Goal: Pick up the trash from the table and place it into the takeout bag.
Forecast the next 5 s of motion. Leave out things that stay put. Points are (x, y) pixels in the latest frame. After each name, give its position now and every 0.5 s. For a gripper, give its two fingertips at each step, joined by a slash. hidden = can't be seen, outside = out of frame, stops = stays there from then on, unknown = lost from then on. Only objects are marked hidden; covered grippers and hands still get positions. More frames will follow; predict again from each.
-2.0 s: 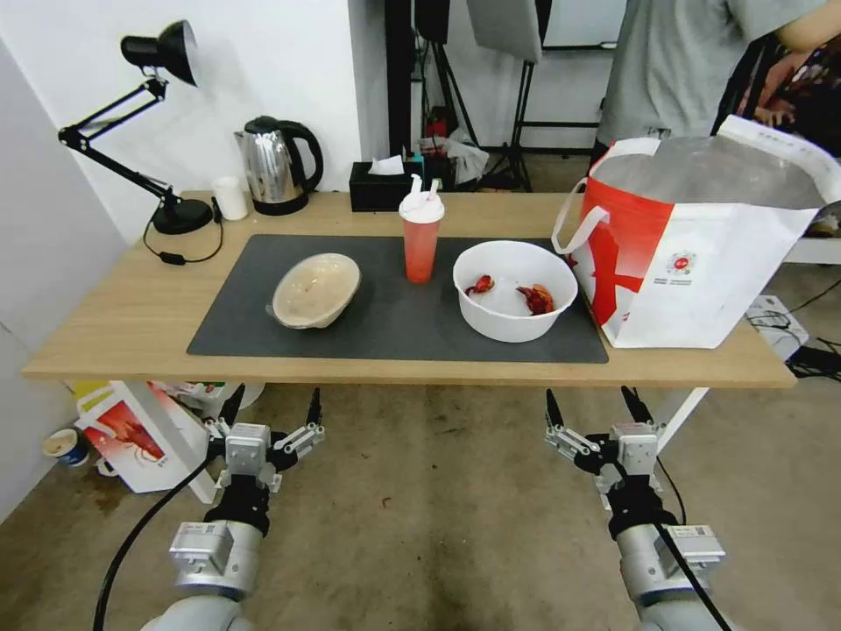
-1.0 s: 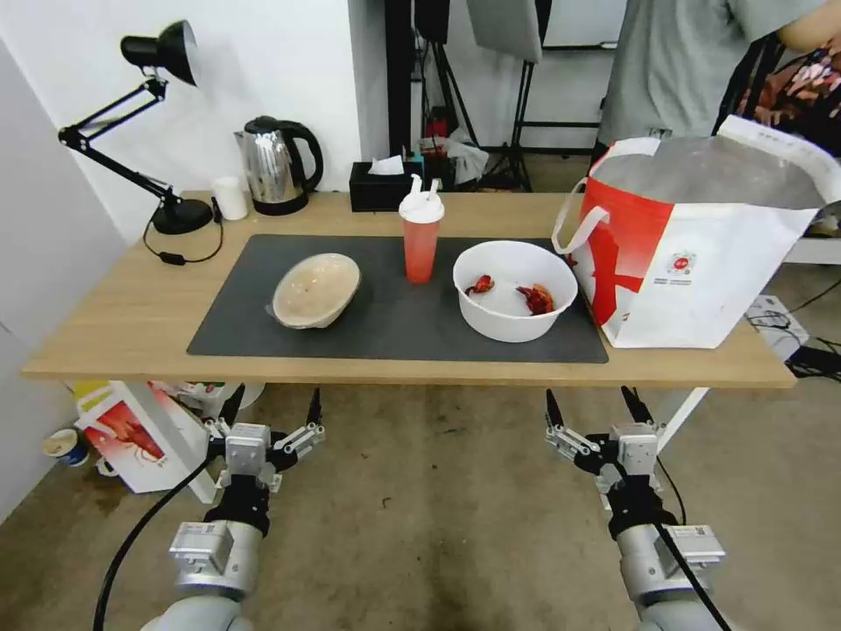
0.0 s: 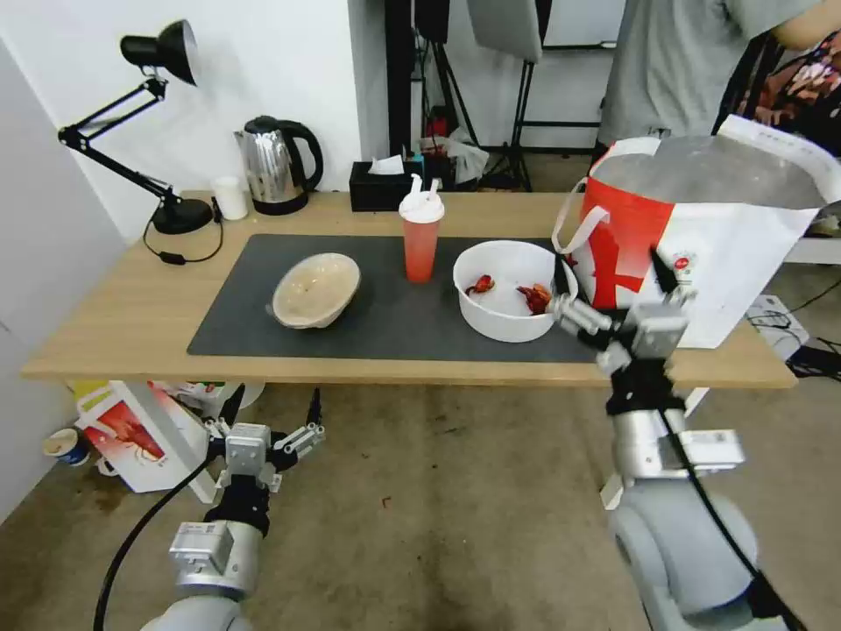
robot's right gripper: (652, 243)/(560, 250) (655, 213)/(555, 228) (580, 259)/(502, 279) (595, 241)/(519, 258) (572, 218)/(505, 242) (536, 212)/(475, 251) (528, 216)/(474, 254) (520, 235)/(471, 275) (506, 270)/(461, 311) (516, 268)/(471, 310) (541, 249)/(497, 288)

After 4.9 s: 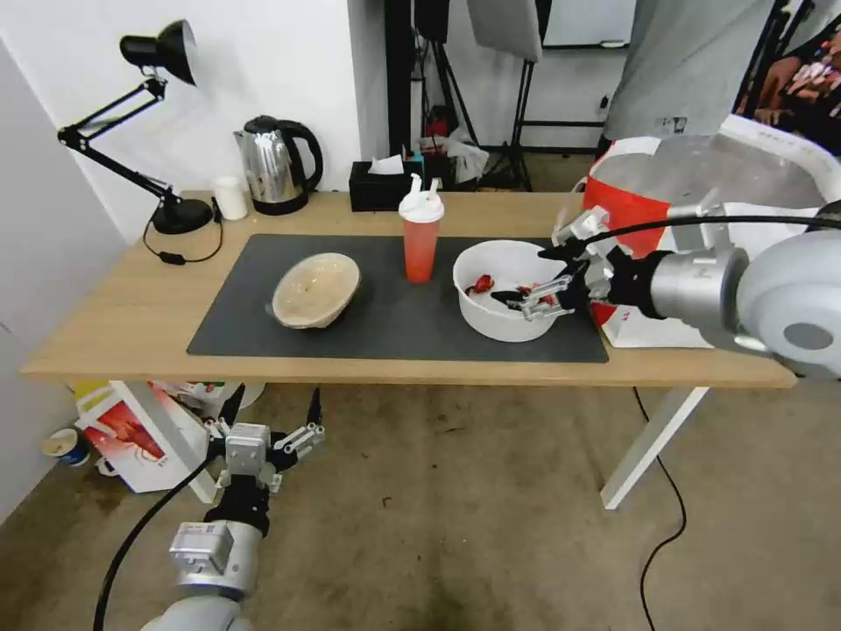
robot's right gripper: (538, 254)/(493, 293) (541, 216)/(500, 256) (503, 229)/(466, 269) (488, 260)/(452, 300) (499, 278)/(464, 317) (504, 279)/(469, 318) (505, 292)/(471, 330) (501, 300)/(468, 338) (502, 301)/(469, 337) (492, 304)/(460, 339) (481, 313)/(459, 336)

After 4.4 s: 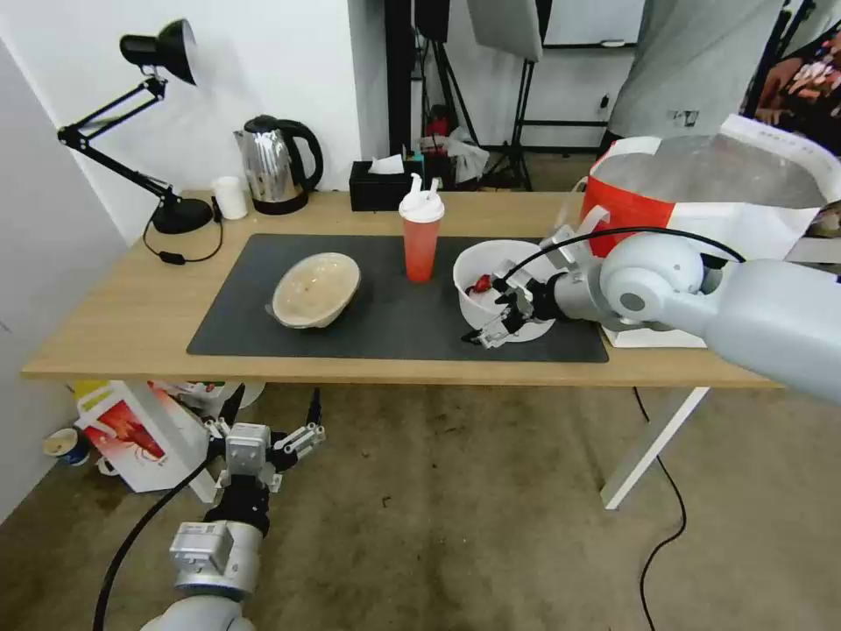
white plastic bowl with food scraps: (514, 291) (510, 294) (507, 298) (503, 302) (509, 293) (515, 283) (503, 254) (482, 225) (496, 192) (525, 154) (561, 115)
robot's right gripper: (494, 303)/(462, 338) (483, 311)/(458, 338) (474, 321)/(464, 330) (471, 325)/(471, 325) (479, 314)/(479, 314) (486, 284)/(486, 284) (475, 258)/(475, 258) (453, 226)/(453, 226) (467, 192)/(467, 192) (494, 160)/(494, 161) (534, 107)/(534, 107)

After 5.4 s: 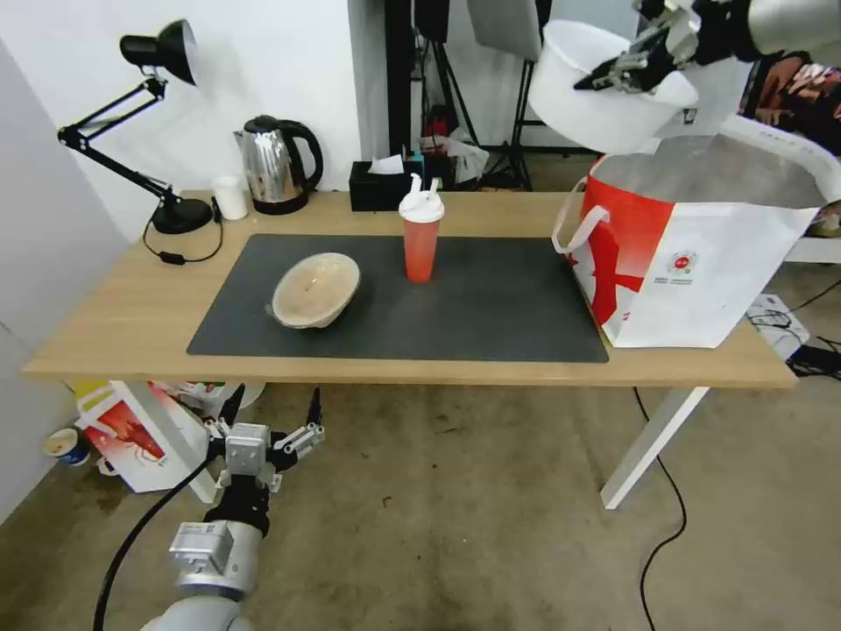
white plastic bowl with food scraps: (608, 87) (642, 101) (675, 116) (708, 130) (686, 162) hidden hidden hidden hidden hidden hidden
robot's right gripper: (577, 81)/(576, 81) (619, 109)/(619, 110) (666, 115)/(666, 116) (676, 130)/(676, 130) (674, 123)/(661, 135) (679, 107)/(641, 144) (640, 38)/(577, 68) (651, 29)/(570, 54) (658, 99)/(566, 118) (649, 203)/(560, 213) (665, 305)/(565, 306)

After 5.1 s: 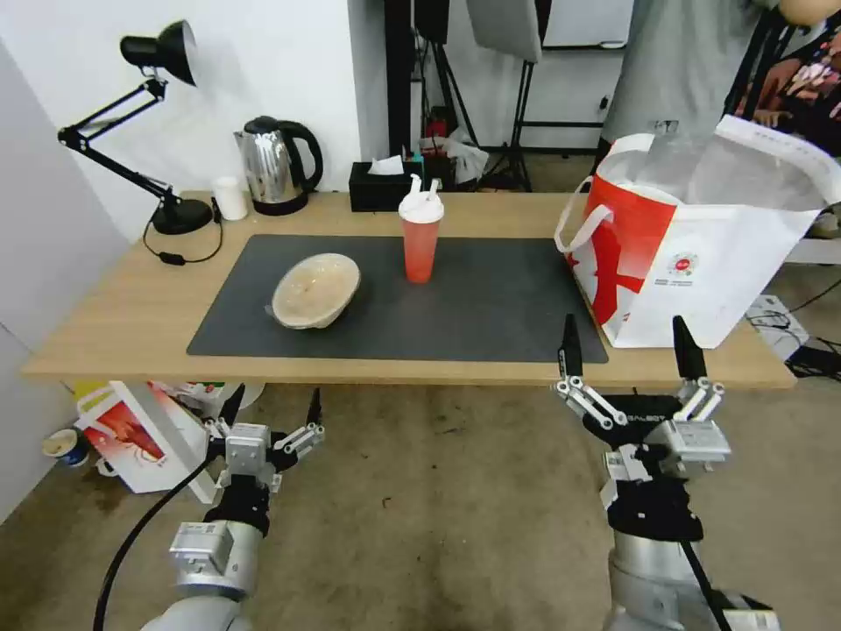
robot's right gripper: (676, 319)/(572, 317) (660, 355)/(558, 353) (634, 374)/(538, 375) (627, 381)/(532, 384) (630, 385)/(533, 388) (604, 331)/(513, 344) (552, 259)/(480, 280) (508, 234)/(444, 255) (485, 232)/(425, 250) (479, 228)/(423, 245) (460, 235)/(407, 252)

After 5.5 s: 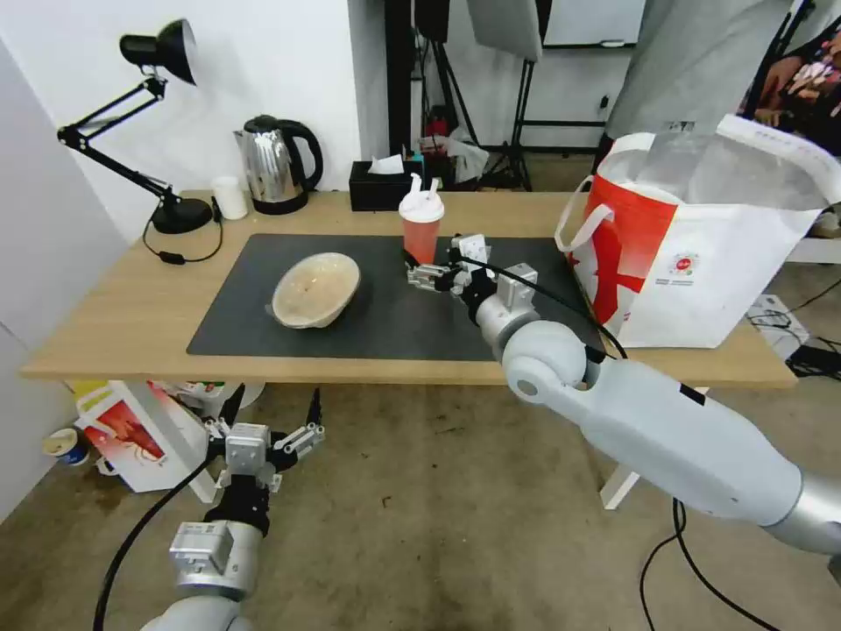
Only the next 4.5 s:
red drink cup with white lid: (420, 234) (420, 234) (420, 234) (420, 234) (420, 234) (426, 229) (444, 226) (464, 230) stops
robot's right gripper: (454, 236)/(402, 251) (467, 231)/(416, 244) (455, 233)/(406, 243) (454, 231)/(406, 242) (456, 230)/(409, 240) (465, 231)/(419, 239) (456, 233)/(421, 239) (440, 239)/(429, 240) (445, 220)/(438, 220) (457, 206)/(422, 206)

